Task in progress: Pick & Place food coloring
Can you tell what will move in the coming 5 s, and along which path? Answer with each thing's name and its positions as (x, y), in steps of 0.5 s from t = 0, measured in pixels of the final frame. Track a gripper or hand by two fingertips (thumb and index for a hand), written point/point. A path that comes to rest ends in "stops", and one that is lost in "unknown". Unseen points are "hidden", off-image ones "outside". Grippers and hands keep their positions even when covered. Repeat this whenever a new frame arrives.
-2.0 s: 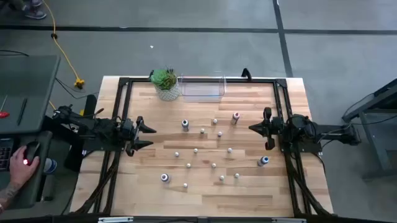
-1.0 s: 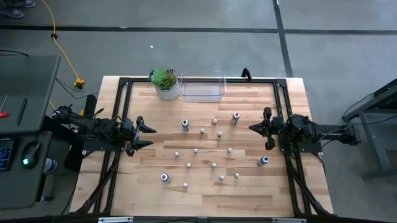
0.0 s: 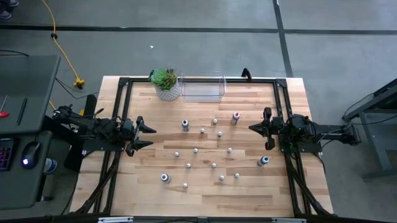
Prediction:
robot's right gripper: (248, 127)/(248, 127) (248, 127)/(248, 127) (249, 127)/(249, 127) (249, 123)/(249, 123) (240, 122)/(240, 122) (227, 128)/(227, 128) (215, 157)/(215, 157) (198, 177)/(198, 177) (192, 181)/(191, 178) (188, 187)/(183, 179) (187, 188)/(183, 181)

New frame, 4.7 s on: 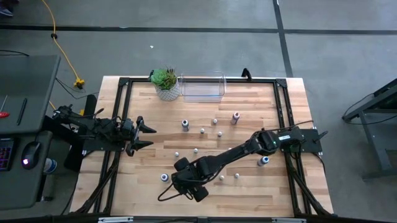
robot's right gripper: (188, 188)/(183, 180) (186, 189)/(182, 182) (186, 186)/(184, 181) (185, 186)/(184, 183) (185, 186)/(184, 183) (184, 179)/(183, 177) (193, 134)/(194, 131) (198, 110)/(199, 108) (197, 99)/(198, 97) (194, 83)/(195, 81) (196, 83)/(198, 83)

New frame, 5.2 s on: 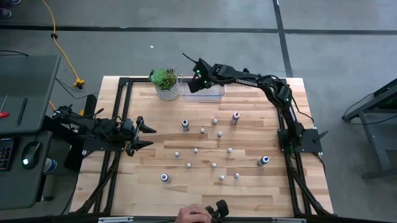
human hand: (208, 219)/(212, 216) (213, 205)/(219, 203) (214, 201)/(219, 199) (214, 196)/(219, 195) (214, 196)/(219, 195) (215, 196)/(220, 195) (214, 203)/(219, 203) (211, 215)/(217, 214) (210, 222)/(216, 221) outside outside
robot's right gripper: (200, 84)/(202, 84) (210, 82)/(212, 81) (210, 87)/(212, 86) (214, 85)/(216, 84) (215, 85)/(217, 84) (214, 86)/(217, 84) (213, 83)/(217, 81) (213, 75)/(216, 72) (214, 91)/(216, 86) (215, 114)/(215, 109) (218, 123)/(218, 118)

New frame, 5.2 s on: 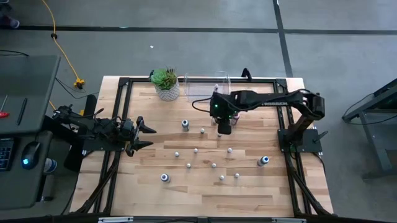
robot's right gripper: (217, 121)/(218, 116) (215, 123)/(216, 116) (215, 124)/(216, 117) (214, 123)/(215, 118) (215, 122)/(215, 119) (215, 122)/(216, 120) (209, 119)/(210, 118) (204, 115)/(204, 114) (200, 106)/(200, 103) (205, 82)/(206, 80) (215, 81)/(216, 80)

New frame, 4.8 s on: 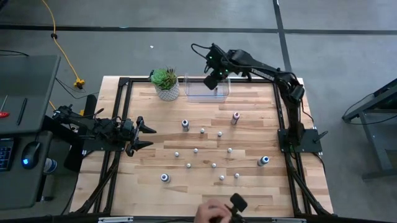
human hand: (222, 212)/(230, 214) (217, 200)/(222, 200) (215, 197)/(220, 198) (216, 195)/(220, 197) (215, 195)/(219, 196) (215, 195)/(219, 196) (215, 195)/(220, 197) (219, 197)/(224, 198) (220, 212)/(226, 212) outside outside
robot's right gripper: (214, 78)/(216, 77) (216, 87)/(218, 86) (217, 88)/(219, 87) (217, 88)/(219, 87) (216, 90)/(217, 88) (217, 89)/(219, 87) (216, 90)/(218, 88) (215, 88)/(219, 85) (214, 84)/(217, 81) (224, 104)/(226, 99) (236, 125)/(236, 119)

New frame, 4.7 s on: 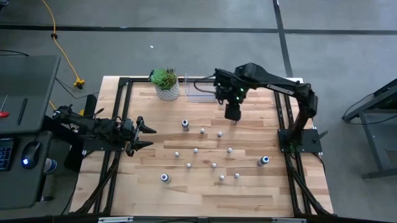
robot's right gripper: (231, 111)/(231, 106) (241, 132)/(241, 127) (238, 148)/(237, 143) (230, 152)/(229, 146) (230, 155)/(229, 148) (229, 152)/(228, 148) (228, 152)/(228, 148) (229, 150)/(228, 148) (221, 132)/(221, 129) (213, 110)/(214, 107) (209, 89)/(210, 87)

